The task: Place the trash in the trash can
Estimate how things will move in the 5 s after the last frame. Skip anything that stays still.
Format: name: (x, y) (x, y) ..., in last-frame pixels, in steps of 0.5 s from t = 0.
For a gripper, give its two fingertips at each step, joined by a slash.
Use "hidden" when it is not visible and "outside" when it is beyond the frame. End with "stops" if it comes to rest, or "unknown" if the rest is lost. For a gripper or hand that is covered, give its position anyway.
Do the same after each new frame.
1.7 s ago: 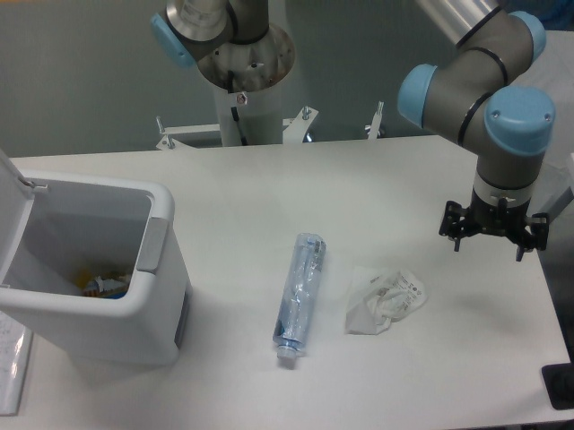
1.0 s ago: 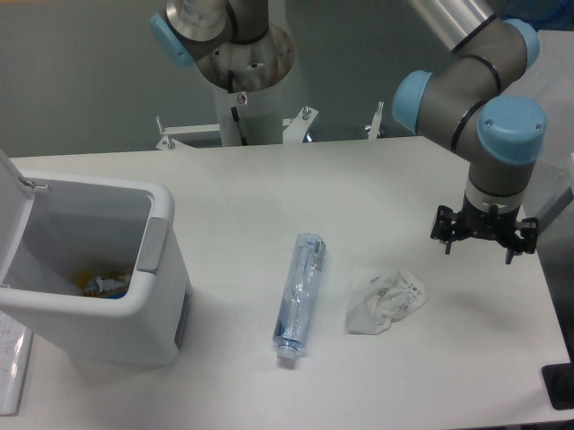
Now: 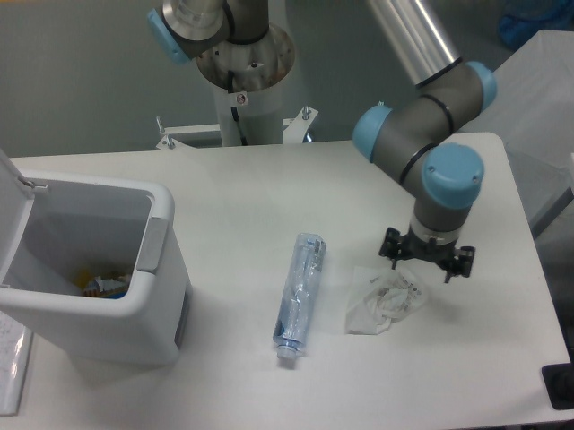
crumpled white plastic wrapper: (384, 301) (377, 310) (370, 320) (366, 330) (363, 341) (325, 335) (231, 304) (160, 279) (119, 273) (83, 269) (91, 275)
gripper: (448, 278)/(398, 266) (414, 291)/(367, 276) (386, 310)/(365, 304) (373, 314)/(373, 314) (372, 327)/(372, 327) (323, 317)/(323, 317) (232, 295)/(232, 295) (148, 254)/(148, 254) (92, 234)/(92, 234) (125, 249)/(57, 211) (140, 249)/(67, 209)

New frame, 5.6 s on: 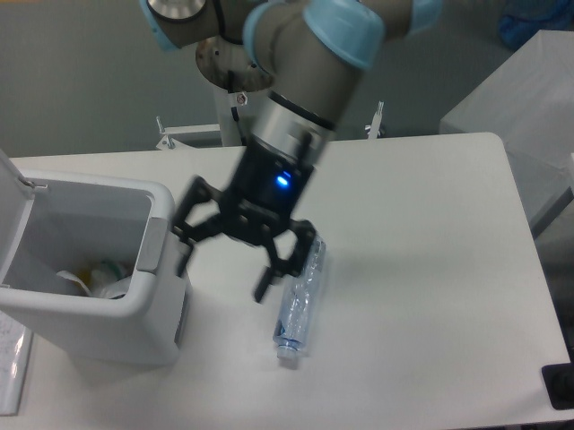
clear plastic bottle: (300, 297) (300, 297) (300, 297) (300, 297) (300, 297) (300, 297) (300, 297) (298, 297) (290, 297) (287, 292) (289, 279)
gripper: (257, 293)/(186, 269) (330, 321)/(270, 319) (345, 340)/(291, 346) (341, 347)/(288, 350) (332, 353)/(282, 355) (324, 356)/(275, 358) (323, 357)/(274, 358) (314, 357)/(281, 359) (295, 357)/(289, 357) (291, 354)/(291, 354) (299, 348)/(299, 348)

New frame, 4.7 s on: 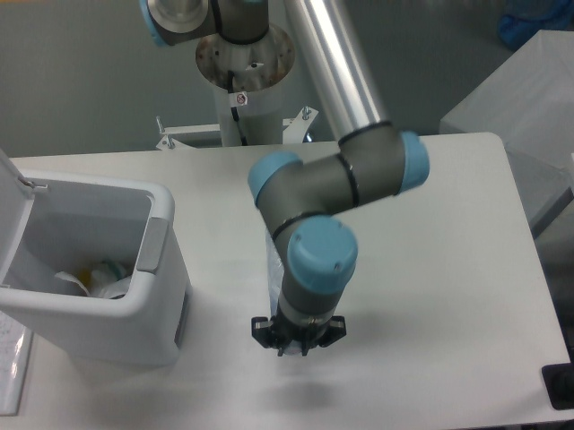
clear plastic bottle: (286, 290) (284, 279) (268, 276) (217, 254) (138, 250) (99, 259) (98, 269) (94, 248) (84, 251) (79, 253) (79, 253)
gripper: (291, 351)/(291, 351) (302, 339)/(302, 339) (312, 324)/(312, 324) (263, 297)/(263, 297) (179, 298)/(179, 298) (115, 316)/(115, 316) (109, 328)/(87, 320) (143, 324)/(64, 288) (226, 313)/(149, 281) (375, 289)/(296, 272) (459, 241)/(386, 247)

